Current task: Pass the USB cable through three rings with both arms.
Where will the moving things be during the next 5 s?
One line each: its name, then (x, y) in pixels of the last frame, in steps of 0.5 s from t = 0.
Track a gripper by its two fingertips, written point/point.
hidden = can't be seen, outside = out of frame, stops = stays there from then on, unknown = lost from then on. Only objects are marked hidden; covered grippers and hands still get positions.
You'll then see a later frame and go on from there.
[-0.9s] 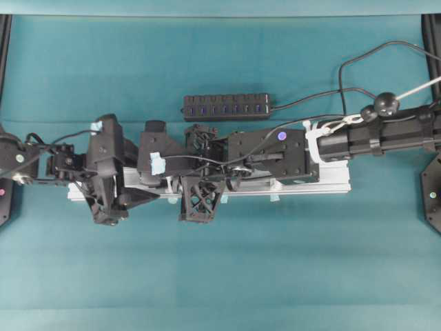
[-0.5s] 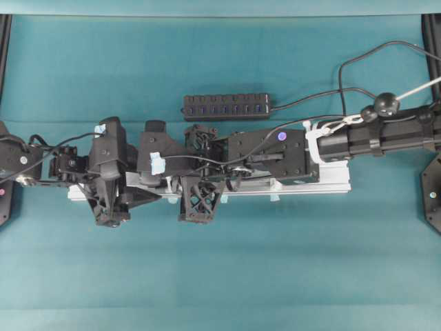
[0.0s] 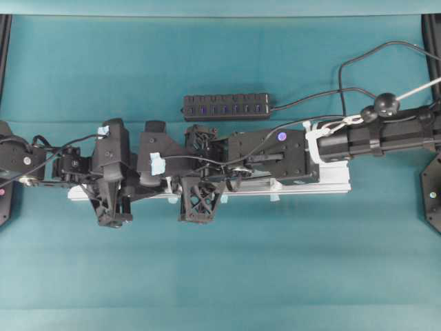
black USB cable: (343, 114) (344, 116) (340, 116) (337, 117) (332, 118) (327, 120) (322, 121) (319, 122) stops
robot's left gripper: (161, 179)/(162, 190) (160, 186)/(161, 196) (159, 189)/(160, 200) (151, 189)/(151, 200) (136, 187)/(137, 198) (129, 181)/(129, 193) (129, 181)/(129, 192) (120, 175)/(120, 187) (118, 170)/(118, 170) stops
robot's right gripper: (173, 187)/(173, 185) (173, 189)/(173, 188) (177, 193)/(177, 188) (175, 212)/(178, 171) (197, 205)/(199, 163) (232, 199)/(234, 155) (259, 203)/(260, 158) (282, 205)/(281, 159) (293, 202)/(292, 155) stops

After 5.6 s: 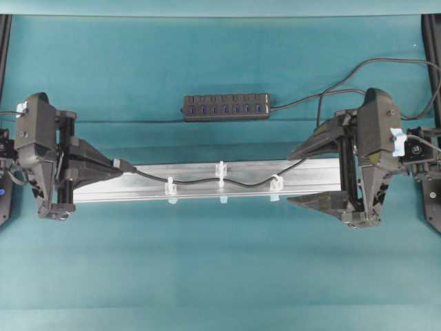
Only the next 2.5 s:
robot's left gripper: (120, 168)/(120, 173) (124, 164)/(124, 179) (127, 157)/(128, 187) stops

